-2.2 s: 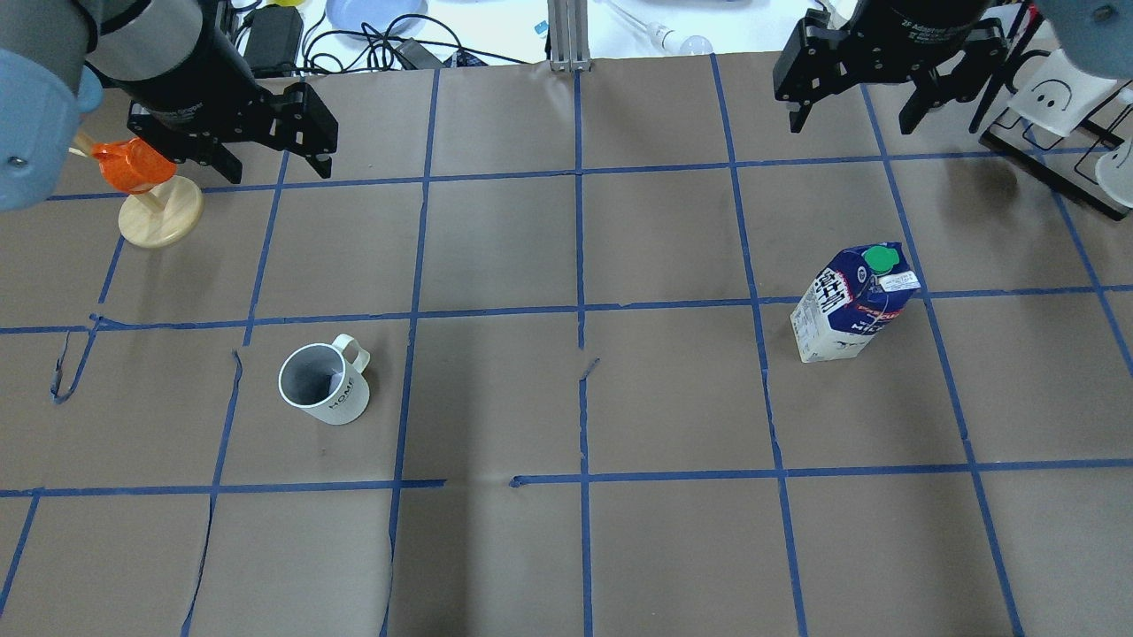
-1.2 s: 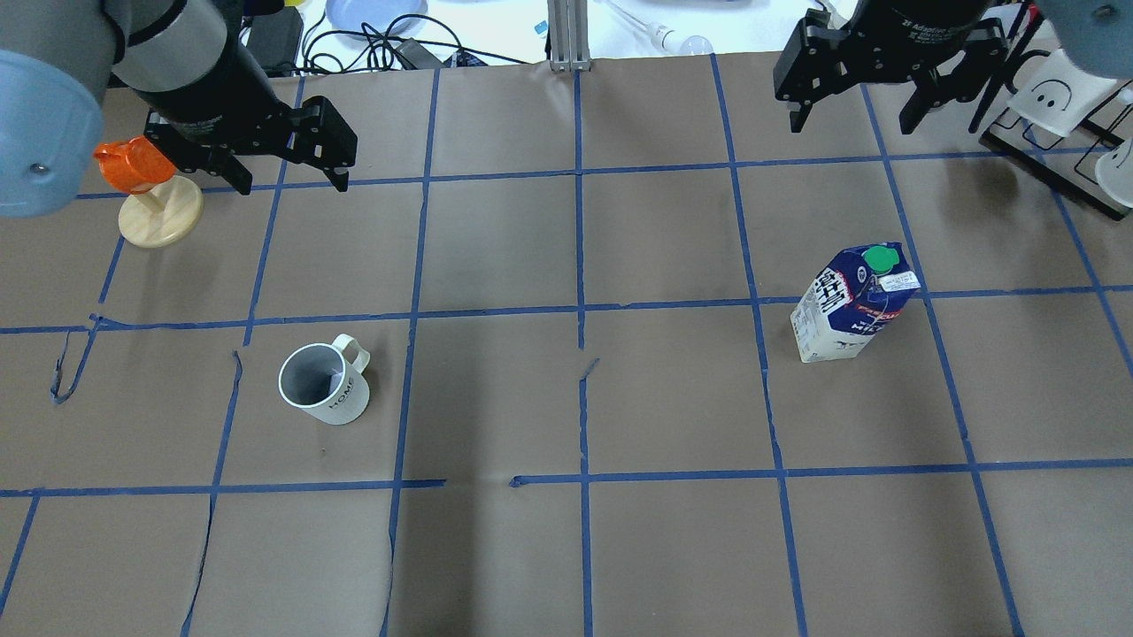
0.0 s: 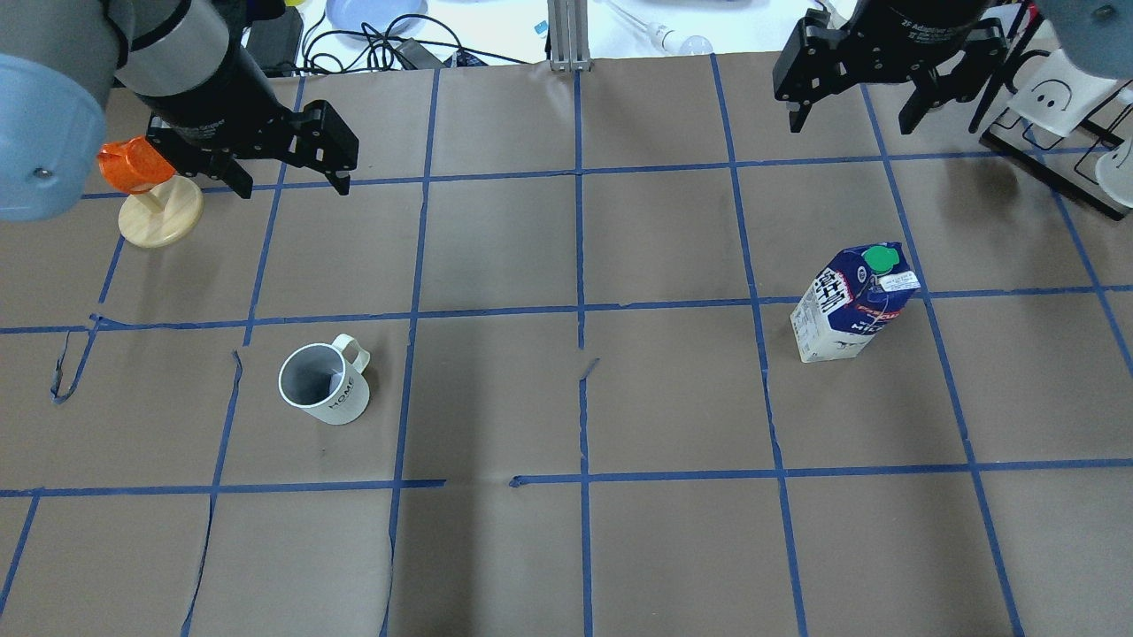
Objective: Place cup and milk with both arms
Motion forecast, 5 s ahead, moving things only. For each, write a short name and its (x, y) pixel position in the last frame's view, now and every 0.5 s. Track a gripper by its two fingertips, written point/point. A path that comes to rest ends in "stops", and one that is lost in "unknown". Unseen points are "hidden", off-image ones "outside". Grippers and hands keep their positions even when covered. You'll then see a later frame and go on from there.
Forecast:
white mug: (326, 380) (326, 380) (326, 380) (326, 380) (326, 380) (326, 385) (337, 379) (428, 372) (541, 379) (559, 391) (563, 390)
robot's left gripper: (253, 191)/(342, 186) (253, 198)/(342, 194) (221, 239)/(307, 234) (230, 327)/(298, 325) (240, 383)/(303, 377) (263, 396)/(310, 392) (294, 389)/(297, 389) (386, 379)/(389, 378) (509, 394)/(512, 393) (531, 411)/(535, 409) (539, 409)/(542, 407)
robot's right gripper: (797, 123)/(898, 125) (794, 122)/(894, 125) (793, 122)/(893, 125) (792, 121)/(893, 125) (792, 122)/(893, 126) (792, 122)/(893, 126) (792, 123)/(892, 126) (792, 123)/(892, 126) (793, 123)/(893, 126) (799, 139)/(894, 136) (823, 188)/(907, 180)

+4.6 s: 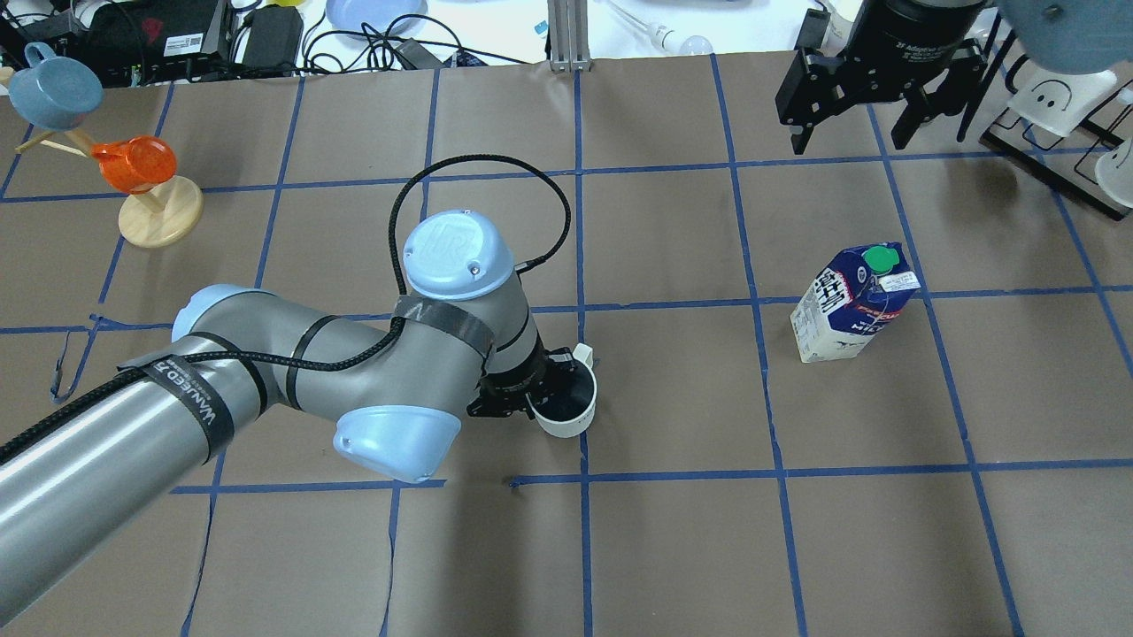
blue and white milk carton with green cap: (852, 304) (852, 304) (852, 304) (852, 304) (859, 303) (858, 292) (785, 314) (695, 346) (646, 371) stops
robot's left gripper: (533, 411)/(537, 410) (539, 408)/(544, 405) (507, 377)/(551, 356) (350, 286)/(425, 269) (214, 198)/(303, 188) (197, 168)/(289, 156) (193, 177)/(286, 168) stops
robot's right gripper: (801, 146)/(894, 141) (833, 205)/(914, 198) (842, 260)/(919, 256) (842, 285)/(908, 281) (856, 287)/(895, 284) (859, 276)/(888, 274) (772, 277)/(799, 276) (660, 323)/(688, 324) (630, 358)/(658, 360) (625, 359)/(672, 361) (642, 289)/(727, 288)

